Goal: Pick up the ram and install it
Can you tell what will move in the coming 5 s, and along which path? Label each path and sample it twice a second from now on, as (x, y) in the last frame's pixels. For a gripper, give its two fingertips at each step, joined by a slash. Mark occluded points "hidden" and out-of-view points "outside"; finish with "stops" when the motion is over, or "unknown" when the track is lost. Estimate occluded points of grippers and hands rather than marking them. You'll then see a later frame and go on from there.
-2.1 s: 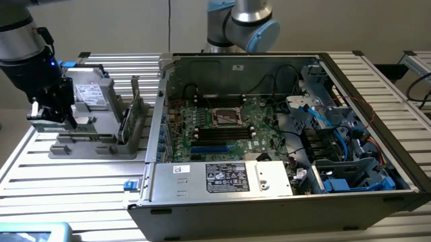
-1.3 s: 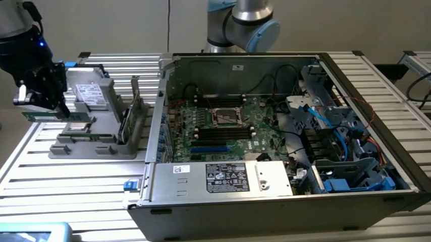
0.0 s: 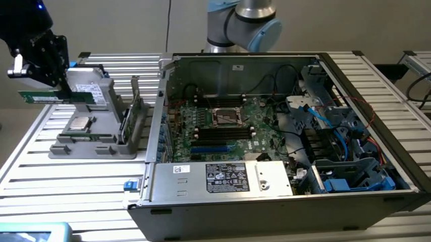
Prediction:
green RAM stick: (57, 97) (61, 89) (69, 80) (80, 76) (93, 73) (106, 73) (120, 73) (134, 73) (147, 73) (160, 72) (173, 72)
gripper: (67, 96)/(66, 97) (72, 87)/(71, 88) (80, 78)/(80, 79) (92, 73)/(91, 74) (106, 72)/(105, 73) (119, 72)/(119, 73) (133, 72)/(132, 74) (146, 72)/(146, 73) (159, 72)/(159, 73) (172, 72)/(172, 73) (185, 71)/(185, 73)

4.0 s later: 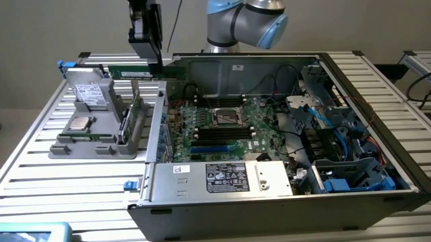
green RAM stick: (147, 73) (160, 72) (173, 72) (186, 72) (200, 71) (213, 71) (224, 70) (229, 67) (232, 64) stops
gripper: (159, 72)/(159, 73) (172, 72)/(172, 73) (185, 71)/(185, 73) (198, 71)/(198, 72) (211, 71)/(211, 72) (224, 71)/(224, 72) (235, 69)/(235, 70) (238, 65)/(238, 66) (242, 64)/(242, 65) (244, 62)/(244, 63) (243, 60)/(243, 61)

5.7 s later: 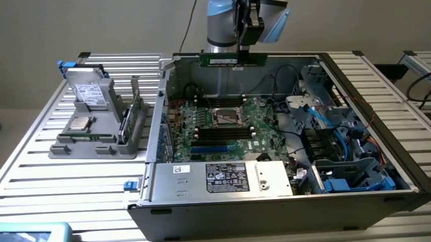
green RAM stick: (233, 60) (233, 60) (233, 63) (232, 66) (231, 70) (231, 72) (231, 73) (231, 75) (231, 77) (230, 81) (230, 85)
gripper: (242, 59)/(242, 60) (241, 59)/(242, 60) (241, 61)/(241, 62) (240, 65)/(240, 66) (239, 68)/(240, 69) (239, 71)/(239, 71) (239, 71)/(239, 72) (239, 73)/(239, 74) (238, 76)/(239, 77) (238, 80)/(238, 81) (237, 83)/(237, 84)

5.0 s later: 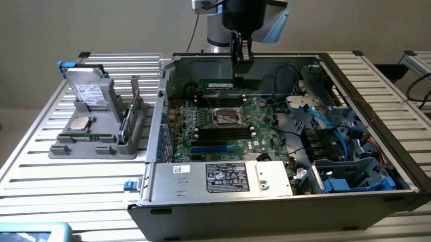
green RAM stick: (230, 85) (229, 88) (229, 91) (228, 93) (228, 95) (228, 96) (228, 98) (228, 99) (228, 102) (228, 104) (228, 107)
gripper: (237, 83)/(237, 84) (237, 86)/(237, 87) (236, 90)/(236, 91) (235, 92)/(235, 93) (235, 94)/(235, 95) (235, 95)/(235, 96) (235, 96)/(235, 97) (235, 98)/(235, 99) (235, 100)/(235, 101) (235, 102)/(235, 103) (235, 105)/(235, 106)

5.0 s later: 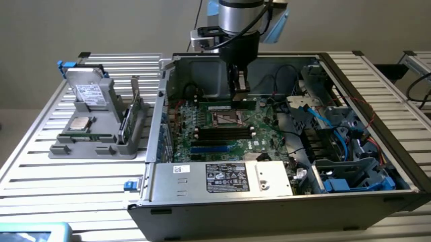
green RAM stick: (228, 107) (227, 109) (227, 111) (227, 113) (227, 114) (227, 115) (227, 116) (227, 117) (227, 119) (227, 121) (227, 123)
gripper: (235, 105)/(235, 106) (234, 108)/(235, 109) (233, 110)/(234, 111) (233, 112)/(234, 113) (233, 114)/(234, 114) (233, 114)/(234, 115) (233, 115)/(234, 116) (234, 116)/(234, 117) (234, 117)/(234, 118) (234, 119)/(234, 120) (234, 121)/(234, 122)

